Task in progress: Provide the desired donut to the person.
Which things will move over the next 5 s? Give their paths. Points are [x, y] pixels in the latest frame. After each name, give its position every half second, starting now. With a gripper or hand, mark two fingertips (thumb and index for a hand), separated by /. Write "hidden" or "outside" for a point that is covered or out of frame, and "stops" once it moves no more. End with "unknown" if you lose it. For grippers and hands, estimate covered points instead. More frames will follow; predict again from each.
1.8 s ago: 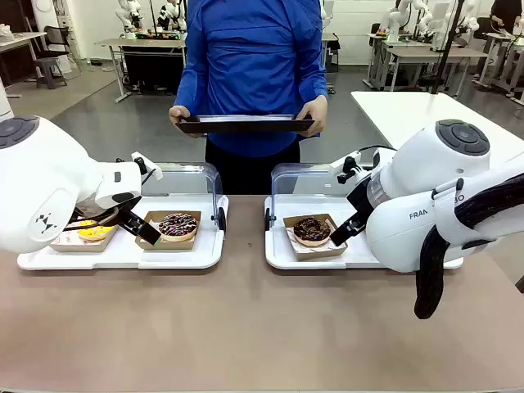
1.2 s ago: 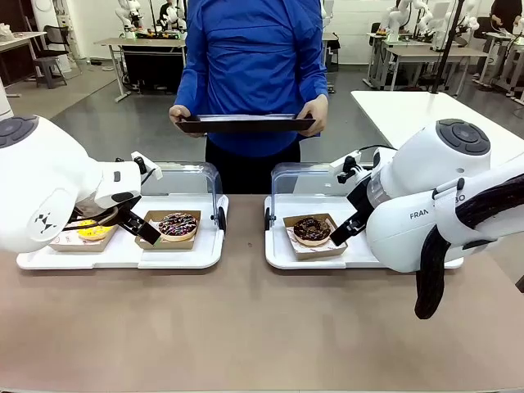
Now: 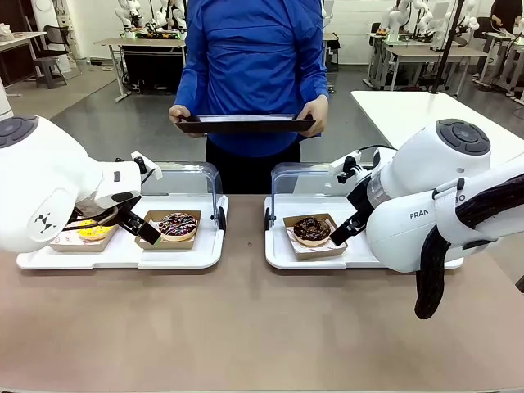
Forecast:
black serving tray: [245, 124] [244, 124] [244, 124] [244, 123] [243, 121] [244, 118] [241, 118] [238, 117] [238, 121] [248, 120] [251, 111]
hand on the left: [188, 115]/[178, 126] [188, 115]/[178, 126] [188, 115]/[178, 126] [189, 114]/[179, 126] [190, 113]/[180, 125] [191, 112]/[181, 125] [190, 111]/[180, 124] [188, 111]/[178, 124] [187, 112]/[175, 124] [195, 113]/[184, 122] [120, 143]/[89, 151]
hand on the right: [298, 119]/[300, 133] [298, 118]/[300, 133] [297, 118]/[300, 133] [297, 117]/[300, 132] [297, 117]/[300, 132] outside outside [260, 4]/[252, 0] [304, 111]/[300, 130] [307, 111]/[310, 127] [308, 103]/[303, 123]
robot's left gripper: [157, 242]/[130, 224] [153, 243]/[128, 224] [105, 231]/[93, 209] [49, 209]/[43, 189] [14, 203]/[9, 186] [4, 198]/outside [3, 194]/outside stops
robot's right gripper: [362, 223]/[334, 241] [363, 221]/[337, 240] [431, 200]/[418, 223] [469, 189]/[459, 214] [479, 174]/[471, 198] [483, 166]/[474, 190] [488, 158]/[478, 180] [492, 153]/[480, 177] [495, 146]/[481, 168] [495, 150]/[482, 173] [496, 151]/[483, 174]

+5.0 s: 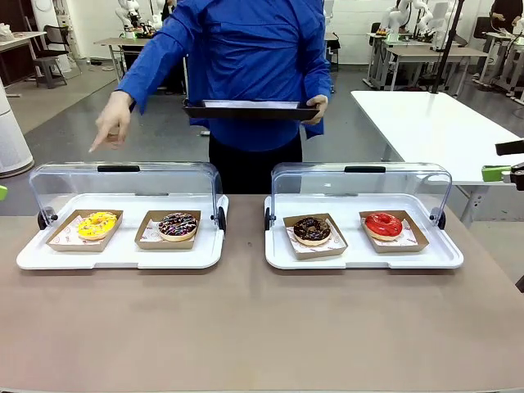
black serving tray: [251, 111] [240, 112] [232, 113] [237, 113] [242, 113] [243, 114] stops
hand on the left: [120, 143]/[89, 151] [115, 149]/[88, 157] [112, 153]/[87, 160] [115, 155]/[87, 160] [119, 157]/[88, 160] stops
hand on the right: [308, 103]/[303, 123] [297, 104]/[292, 123] [291, 104]/[287, 122] [297, 102]/[291, 121] [301, 102]/[296, 121] [302, 102]/[297, 121] stops
robot's left gripper: [3, 194]/outside [3, 194]/outside [3, 194]/outside [6, 199]/outside [7, 239]/[18, 206] [33, 246]/[48, 214] [42, 246]/[54, 216] [50, 249]/[61, 221] [52, 255]/[63, 227] [57, 247]/[61, 238] [58, 251]/[61, 244]

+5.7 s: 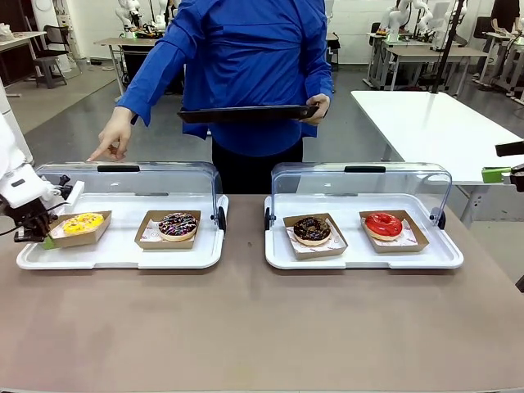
yellow sprinkled donut in a cardboard box: [77, 229] [50, 220] [23, 211] [18, 190] [18, 170] [12, 167] [12, 167] [12, 167] [12, 167] [12, 167] [35, 140]
black serving tray: [247, 114] [247, 115] [247, 115] [243, 117] [240, 119] [243, 122] [243, 138] [242, 147] stops
hand on the left: [120, 157]/[88, 160] [141, 148]/[119, 151] [163, 138]/[149, 142] [178, 121]/[165, 129] [188, 106]/[174, 119] [185, 110]/[174, 127] [173, 123]/[164, 141] [166, 133]/[159, 146] [166, 135]/[159, 147] stops
hand on the right: [308, 102]/[301, 120] [307, 103]/[301, 121] [306, 104]/[301, 122] [305, 108]/[302, 126] [303, 114]/[304, 130] [303, 121]/[312, 130] [317, 131]/[325, 141] [324, 137]/[330, 148] stops
robot's left gripper: [50, 246]/[50, 245] [27, 242]/[28, 242] outside outside outside outside outside outside outside outside outside

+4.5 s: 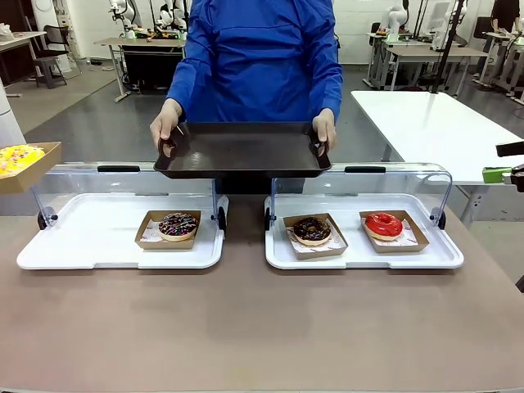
yellow sprinkled donut in a cardboard box: [12, 167] [35, 140] [106, 108] [176, 120] [195, 129] [201, 137] [207, 145] [207, 145] [206, 145] [206, 137] [211, 123]
black serving tray: [243, 149] [242, 148] [242, 148] [242, 148] [242, 148] [242, 149] [242, 149] [242, 149] [240, 148] [238, 141] [244, 128]
hand on the left: [165, 138]/[157, 147] [164, 136]/[157, 147] [164, 137]/[156, 147] [164, 137]/[156, 147] [164, 137]/[156, 147] [164, 137]/[156, 147] [164, 138]/[156, 147] [164, 138]/[156, 147] [164, 140]/[156, 149] [166, 131]/[159, 141] [177, 120]/[171, 132]
hand on the right: [323, 140]/[329, 150] [322, 140]/[329, 149] [322, 141]/[329, 149] [321, 141]/[329, 149] [321, 141]/[329, 149] [321, 141]/[329, 150] [321, 142]/[328, 150] [321, 142]/[328, 150] [318, 141]/[325, 150] [312, 129]/[320, 144] [322, 117]/[317, 135]
robot's left gripper: outside outside [72, 116]/[73, 115] [158, 125]/[158, 125] [185, 143]/[185, 143] [187, 148]/[188, 148] [183, 152]/[189, 136] [178, 153]/[184, 138] [176, 152]/[184, 133] stops

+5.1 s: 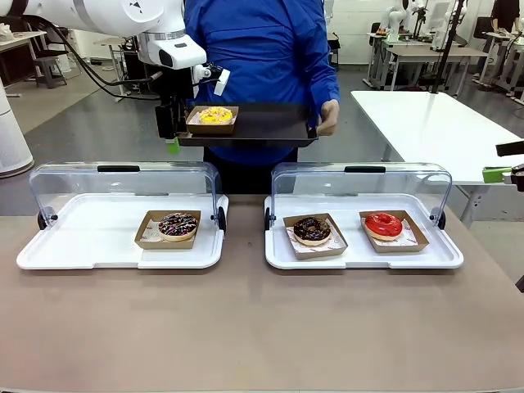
yellow sprinkled donut in a cardboard box: [213, 120] [213, 113] [212, 114] [209, 115] [207, 116] [205, 117] [203, 117] [204, 117] [214, 119] [225, 116] [233, 121]
black serving tray: [246, 124] [244, 120] [240, 121] [237, 121] [235, 122] [233, 122] [231, 123] [233, 122] [244, 122] [256, 121] [262, 124]
hand on the left: [180, 117]/[174, 130] [180, 111]/[173, 123] [176, 111]/[168, 122] [174, 112]/[165, 122] [173, 112]/[163, 123] [171, 114]/[160, 124] [169, 115]/[159, 125] [171, 116]/[161, 126] [179, 118]/[171, 129] [184, 122]/[178, 135] [173, 155]/[157, 165]
hand on the right: [324, 115]/[317, 133] [304, 113]/[312, 132] [294, 120]/[309, 133] [291, 121]/[306, 133] [290, 122]/[305, 134] [287, 123]/[302, 134] [287, 121]/[301, 133] [295, 114]/[304, 131] [307, 114]/[313, 130] [315, 115]/[323, 128] [321, 120]/[331, 131]
robot's left gripper: [175, 152]/[183, 133] [161, 161]/[169, 146] [87, 200]/[99, 181] [49, 214]/[51, 191] [37, 205]/[36, 184] [28, 192]/[22, 171] [26, 182]/[17, 161] [26, 178]/[17, 156] stops

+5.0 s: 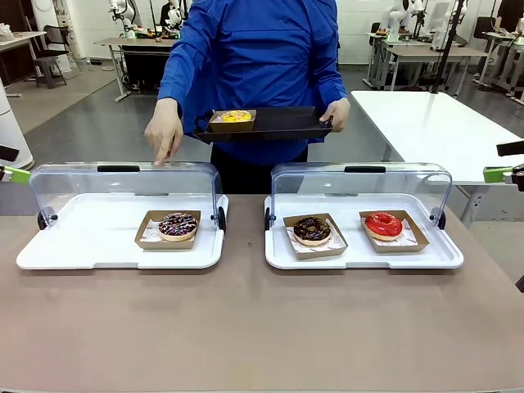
yellow sprinkled donut in a cardboard box: [233, 121] [234, 121] [226, 120] [216, 122] [215, 123] [217, 122] [227, 121] [234, 120] stops
black serving tray: [262, 124] [264, 124] [255, 124] [247, 124] [246, 124] [248, 124] [257, 123] [265, 122] stops
hand on the right: [321, 120]/[331, 131] [323, 120]/[333, 131] [315, 119]/[325, 130] [305, 120]/[315, 129] [303, 121]/[314, 129] [305, 120]/[316, 128] [314, 120]/[326, 127] [322, 120]/[333, 127] stops
robot's left gripper: [27, 178]/[18, 156] [27, 178]/[18, 156] [27, 178]/[18, 156] [27, 178]/[18, 156] [27, 178]/[18, 156] [28, 178]/[19, 156] [107, 203]/[104, 171] [137, 234]/[138, 207] [132, 237]/[135, 209] [134, 244]/[140, 217] [139, 252]/[149, 224]

